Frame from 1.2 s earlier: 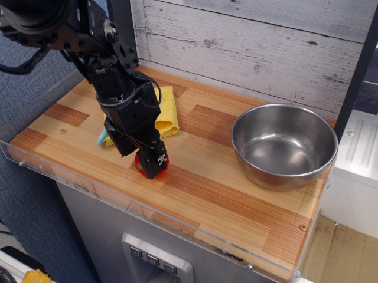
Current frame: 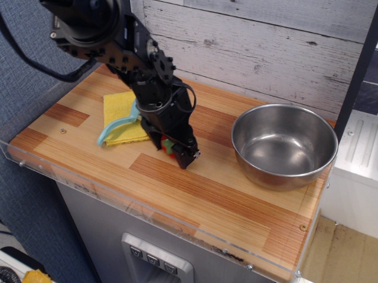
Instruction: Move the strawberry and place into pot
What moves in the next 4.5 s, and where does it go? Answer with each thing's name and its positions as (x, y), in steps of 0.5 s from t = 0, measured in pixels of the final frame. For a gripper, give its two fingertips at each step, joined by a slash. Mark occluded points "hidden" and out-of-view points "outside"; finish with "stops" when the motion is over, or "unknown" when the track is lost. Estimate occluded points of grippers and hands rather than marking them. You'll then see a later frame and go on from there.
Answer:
red toy strawberry: (175, 145) (169, 138) (163, 131) (202, 126) (270, 121) (271, 135) (262, 138) (252, 140) (245, 141) (246, 140)
steel bowl: (284, 147) (284, 147) (284, 147) (284, 147) (284, 147) (283, 147) (278, 147) (272, 146) (269, 146) (269, 146)
black robot gripper: (160, 149)/(185, 167) (154, 143)/(181, 161) (149, 138)/(177, 155) (185, 133)/(217, 151) (250, 128)/(285, 148) (252, 138)/(285, 159) (245, 122)/(280, 145) (239, 107)/(274, 131) (219, 84)/(256, 111) (160, 81)/(198, 100)

